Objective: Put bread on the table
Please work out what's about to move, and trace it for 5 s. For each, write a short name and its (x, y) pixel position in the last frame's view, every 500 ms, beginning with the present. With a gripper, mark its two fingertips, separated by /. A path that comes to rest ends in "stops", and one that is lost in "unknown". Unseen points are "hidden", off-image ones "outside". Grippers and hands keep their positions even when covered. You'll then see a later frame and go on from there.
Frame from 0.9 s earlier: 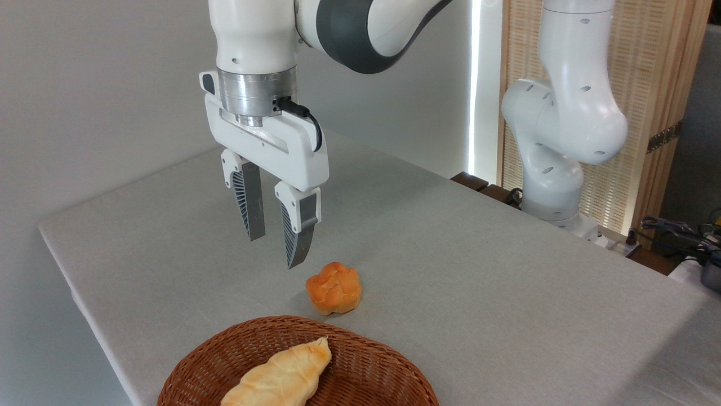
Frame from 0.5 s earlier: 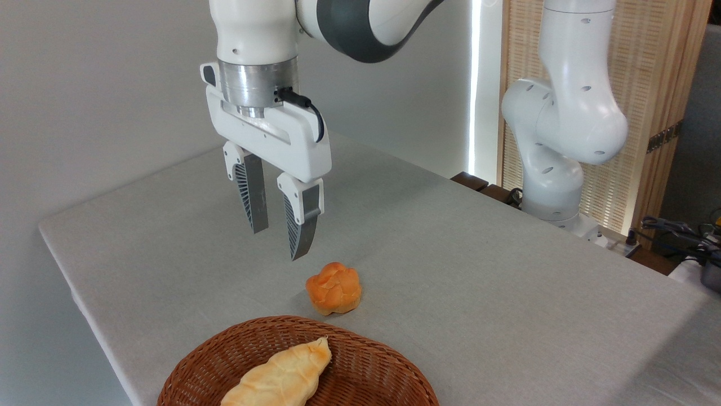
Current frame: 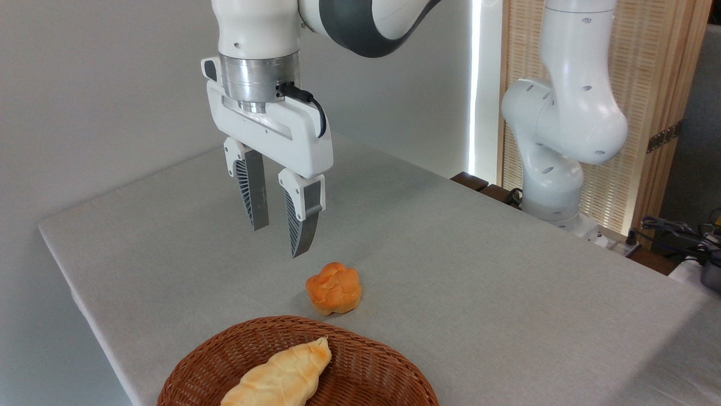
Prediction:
long pale braided bread: (277, 381) (277, 381) (277, 381) (277, 381) (277, 381) (277, 381) (276, 382) (268, 386) (262, 386) (257, 383) (253, 380)
robot gripper: (260, 229)/(297, 256) (263, 232)/(303, 259) (266, 235)/(308, 262) (267, 248)/(311, 277) (263, 301)/(307, 335) (261, 347)/(303, 385) (265, 361)/(306, 400) (268, 368)/(307, 405) (267, 367)/(304, 404) (264, 364)/(294, 393) (261, 360)/(284, 382)

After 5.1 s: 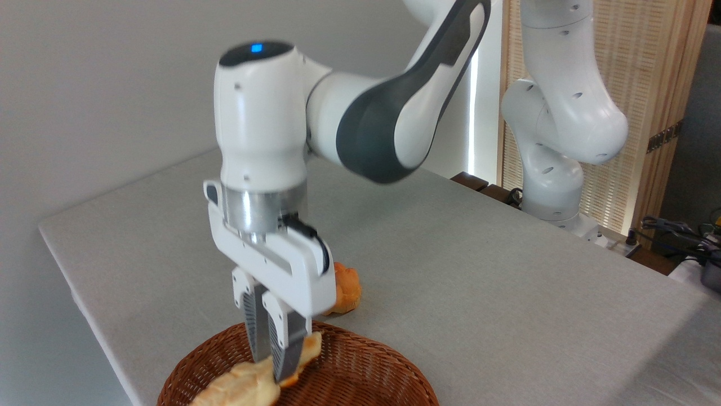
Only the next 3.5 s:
long pale braided bread: (252, 379) (239, 327) (305, 288) (349, 266) (360, 276) (364, 292) (358, 301) (358, 301)
robot gripper: (260, 360)/(282, 380) (257, 302)/(277, 321) (315, 266)/(335, 283) (348, 243)/(373, 263) (346, 240)/(378, 268) (338, 237)/(371, 268) (317, 235)/(354, 267) (303, 237)/(344, 267)

